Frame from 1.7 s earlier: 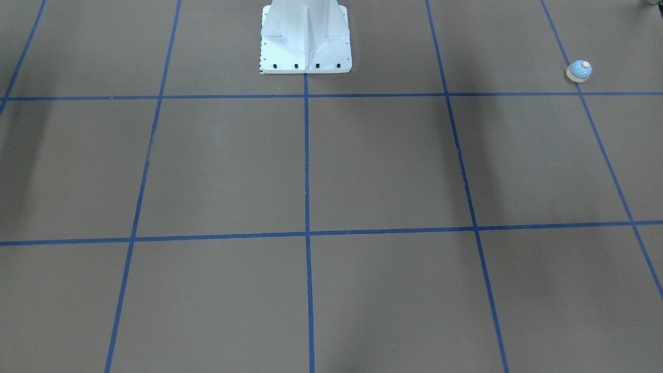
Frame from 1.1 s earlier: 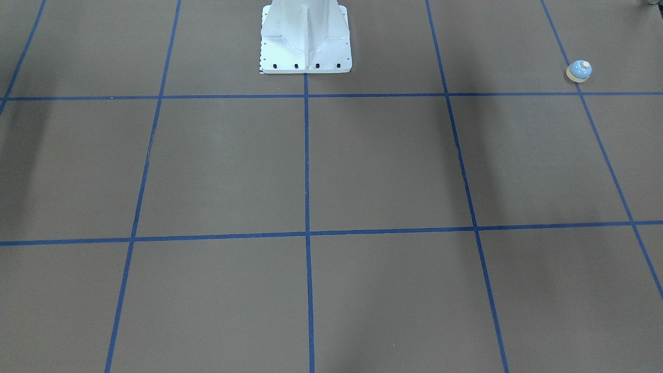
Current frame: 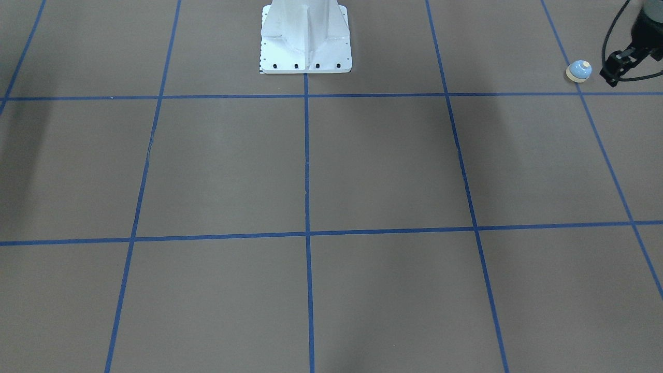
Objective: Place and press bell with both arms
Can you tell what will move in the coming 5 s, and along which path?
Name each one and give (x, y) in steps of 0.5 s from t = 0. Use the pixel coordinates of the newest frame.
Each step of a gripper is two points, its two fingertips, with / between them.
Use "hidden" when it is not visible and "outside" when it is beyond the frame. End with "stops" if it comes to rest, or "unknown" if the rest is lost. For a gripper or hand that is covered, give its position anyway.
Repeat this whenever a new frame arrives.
light blue bell: (579, 72) (579, 72) (579, 72) (579, 72) (579, 71) (580, 71) (581, 71) (581, 70) (582, 70) (581, 67) (578, 54)
robot's left gripper: (650, 61)/(610, 84) (582, 55)/(561, 87) (580, 48)/(573, 82) (591, 48)/(597, 79) (587, 52)/(600, 79) (575, 53)/(589, 78) (570, 52)/(583, 76) (571, 52)/(585, 76) (574, 55)/(588, 79) (578, 58)/(589, 76) (584, 52)/(594, 69)
robot's right gripper: outside outside outside (7, 182)/outside (29, 182)/outside (48, 179)/(0, 201) (52, 180)/(5, 202) stops

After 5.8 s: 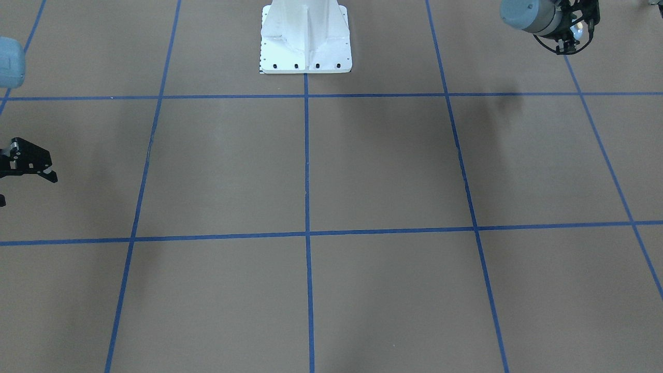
light blue bell: (573, 33) (552, 82) (495, 123) (413, 161) (345, 196) (313, 223) (310, 232) (307, 230) stops
robot's left gripper: (573, 23)/(575, 45) (561, 77)/(553, 101) (519, 113)/(502, 134) (430, 147)/(403, 158) (357, 202)/(328, 205) (324, 231)/(296, 231) (323, 239)/(296, 240) (321, 236)/(294, 236) (322, 229)/(284, 229) (320, 235)/(278, 234) (389, 276)/(345, 275)
robot's right gripper: (56, 180)/(8, 202) (89, 185)/(46, 201) (112, 200)/(97, 205) (120, 202)/(120, 202) (126, 200)/(126, 200) (126, 201)/(126, 201) (144, 198)/(144, 198) (152, 196)/(152, 196) (157, 196)/(157, 196) (168, 194)/(168, 194) (214, 189)/(214, 189)

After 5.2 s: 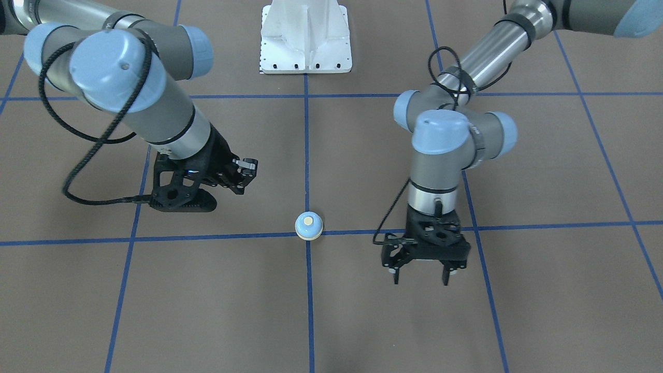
robot's left gripper: (442, 282)/(397, 280) (528, 259)/(483, 255) (557, 240)/(512, 236) (559, 237)/(514, 232) (560, 236)/(515, 232) (560, 236)/(515, 232) (561, 236)/(517, 231) (562, 236)/(517, 231) (562, 236)/(517, 231) (570, 226)/(526, 221) (639, 210)/(592, 204)
robot's right gripper: (243, 191)/(243, 191) (294, 200)/(294, 200) (306, 211)/(306, 211) (308, 218)/(308, 218) (308, 222)/(308, 222) (307, 223)/(307, 223) (307, 223)/(307, 223) (307, 223)/(307, 223) (312, 223)/(312, 223) (285, 220)/(281, 220) (181, 226)/(144, 231)

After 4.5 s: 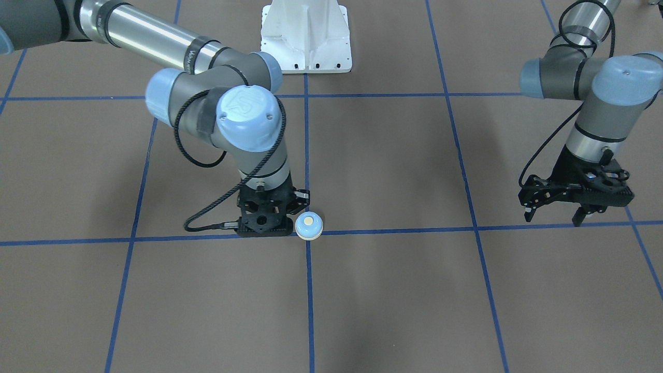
robot's left gripper: (572, 225)/(527, 220) (642, 209)/(594, 203) outside/(659, 177) outside outside outside outside outside outside outside outside
robot's right gripper: (282, 220)/(277, 220) (177, 226)/(138, 232) (37, 208)/outside outside outside outside stops

